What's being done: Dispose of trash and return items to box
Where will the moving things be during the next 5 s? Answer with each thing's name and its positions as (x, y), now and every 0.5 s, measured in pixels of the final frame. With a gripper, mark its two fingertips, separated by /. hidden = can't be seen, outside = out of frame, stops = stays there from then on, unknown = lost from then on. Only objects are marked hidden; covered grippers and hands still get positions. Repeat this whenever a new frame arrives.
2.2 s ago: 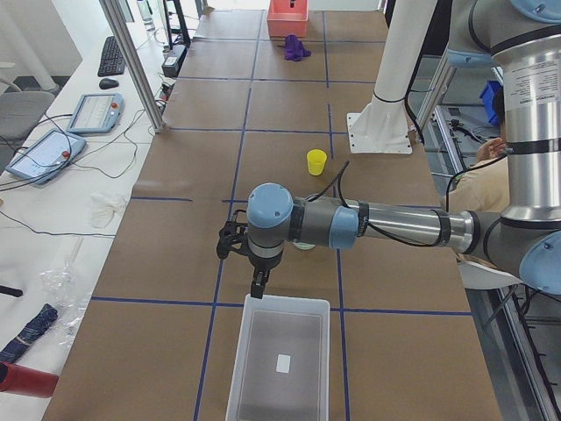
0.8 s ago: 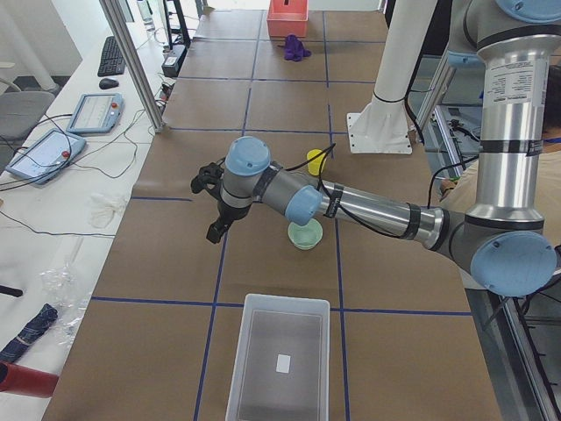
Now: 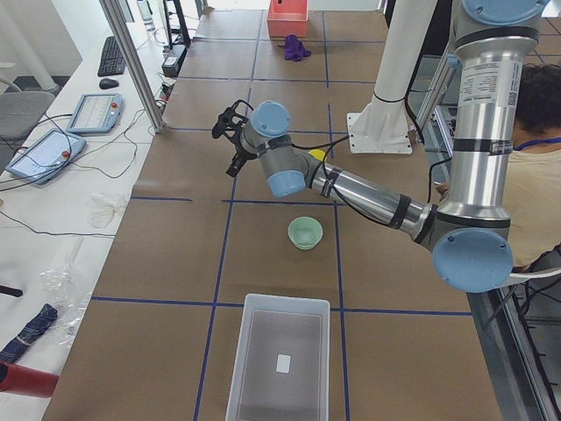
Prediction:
yellow cup: (316, 162) (316, 162) (316, 162) (316, 162) (316, 161) (315, 159) (314, 157) (293, 167) (265, 182) (262, 246) (264, 320)
robot's left gripper: (234, 168)/(248, 146) (266, 163)/(272, 142) (299, 163)/(300, 145) (311, 161)/(309, 145) (313, 165)/(311, 150) (317, 172)/(316, 158) (316, 167)/(316, 166) (300, 158)/(300, 157) (258, 182)/(258, 182) (233, 267)/(234, 266) (250, 323)/(251, 322)

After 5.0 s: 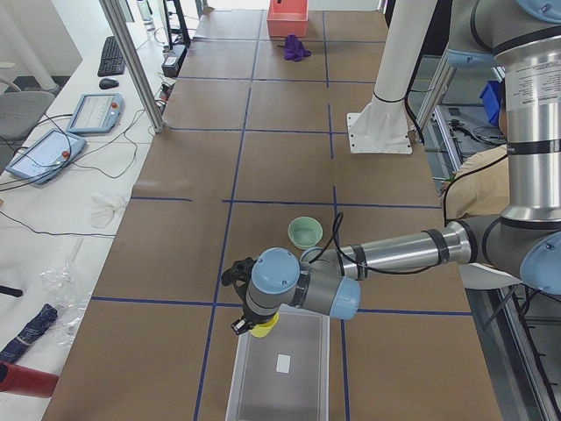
yellow cup: (264, 324) (277, 327) (290, 330) (302, 332) stops
robot's left gripper: (251, 325)/(251, 324) (277, 332)/(278, 332) (295, 333)/(296, 332) (291, 337)/(305, 326) (272, 318)/(293, 299) (250, 282)/(268, 257) (249, 279)/(263, 251) (247, 278)/(261, 250) (245, 272)/(259, 245) stops
robot's right gripper: (280, 6)/(277, 0) (280, 6)/(277, 0) (280, 6)/(277, 0) (280, 6)/(277, 0) (278, 4)/outside (277, 6)/(274, 1) (282, 12)/(280, 8) (292, 27)/(289, 20) (293, 39)/(290, 32) (296, 43)/(294, 40) (291, 38)/(291, 38)

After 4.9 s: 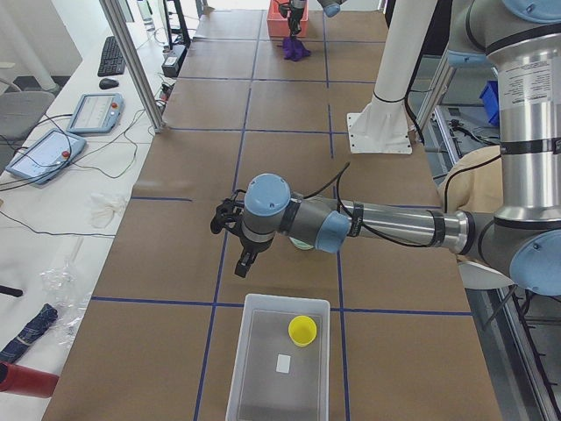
purple cloth: (295, 48) (279, 26) (280, 22) (284, 19) (287, 17) stops
robot's left gripper: (243, 271)/(258, 244) (243, 271)/(258, 244) (243, 270)/(257, 243) (243, 270)/(258, 243) (250, 258)/(260, 231) (252, 227)/(258, 202) (237, 194)/(249, 172) (245, 229)/(258, 209) (279, 245)/(288, 224) (292, 248)/(297, 233) (295, 238)/(296, 238)
robot's right gripper: (293, 41)/(292, 41) (281, 18)/(280, 17) outside outside (283, 6)/outside (283, 8)/(280, 2) (285, 9)/(281, 2) (286, 9)/(283, 2) stops

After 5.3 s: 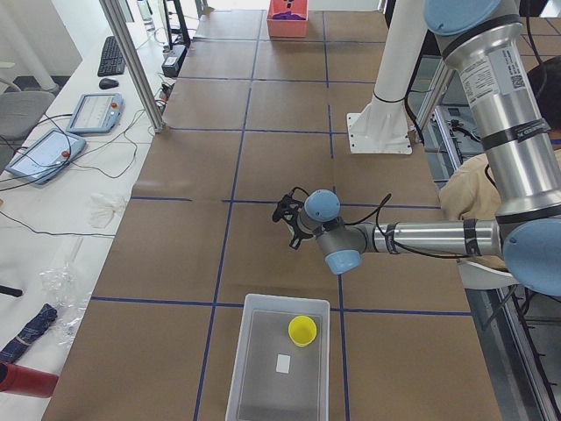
light green bowl: (302, 225) (279, 271) (256, 316) (254, 325) (258, 327) (262, 336) (266, 344) stops
robot's left gripper: (297, 237)/(297, 237) (280, 273)/(280, 272) (240, 323)/(241, 323) (234, 338)/(235, 337) (241, 335)/(242, 334) (233, 338)/(251, 322) (226, 303)/(247, 279) (255, 294)/(265, 264) (263, 293)/(272, 263) (268, 304)/(275, 272) (264, 305)/(276, 274)

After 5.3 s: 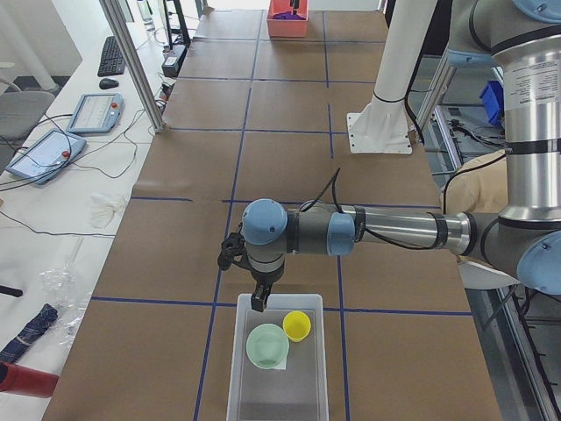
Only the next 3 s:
robot's right gripper: (295, 17)/(293, 9) (293, 13)/(292, 6) (291, 5)/outside stops

